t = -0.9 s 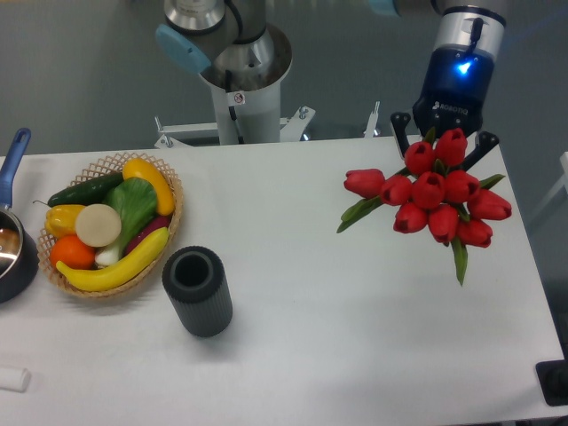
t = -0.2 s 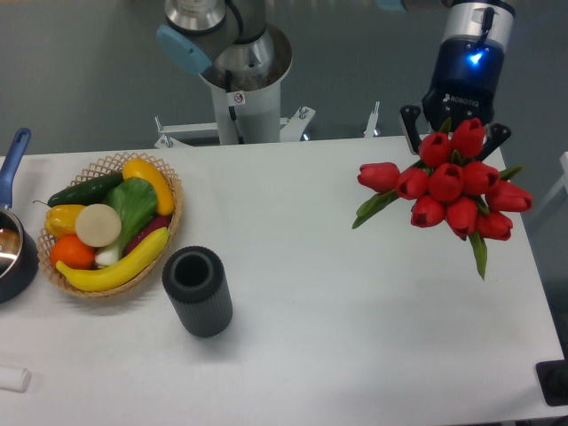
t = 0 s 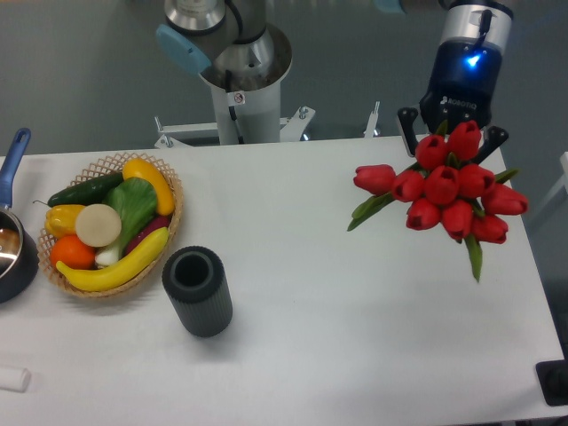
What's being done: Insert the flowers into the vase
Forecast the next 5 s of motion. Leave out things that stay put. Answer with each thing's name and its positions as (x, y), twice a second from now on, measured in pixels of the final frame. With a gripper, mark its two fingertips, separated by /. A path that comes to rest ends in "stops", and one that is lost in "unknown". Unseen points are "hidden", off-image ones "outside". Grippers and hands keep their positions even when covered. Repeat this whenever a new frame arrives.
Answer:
red tulip bouquet: (445, 190) (371, 209) (265, 227) (206, 183) (172, 168) (160, 190) (155, 215) (149, 222) (154, 235) (158, 252) (159, 258)
gripper: (442, 198)/(423, 193) (384, 218)/(366, 212) (294, 248)/(278, 239) (224, 219)/(211, 205) (192, 210)/(180, 195) (181, 226)/(170, 210) (176, 243)/(166, 228) (168, 250)/(159, 235) (172, 258)/(163, 244) (179, 272)/(170, 258) (182, 275)/(173, 261)

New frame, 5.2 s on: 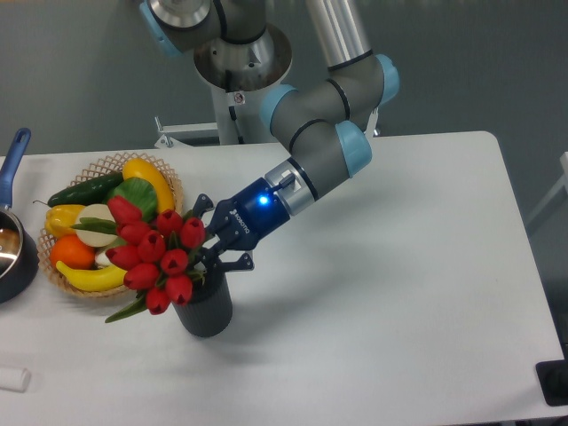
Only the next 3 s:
red tulip bouquet: (159, 260) (158, 268) (169, 272) stops
gripper: (181, 274)/(172, 261) (183, 282)/(173, 265) (199, 291)/(171, 249) (213, 283)/(178, 238) (257, 258)/(217, 225) (337, 225)/(290, 208) (419, 145)/(370, 132)

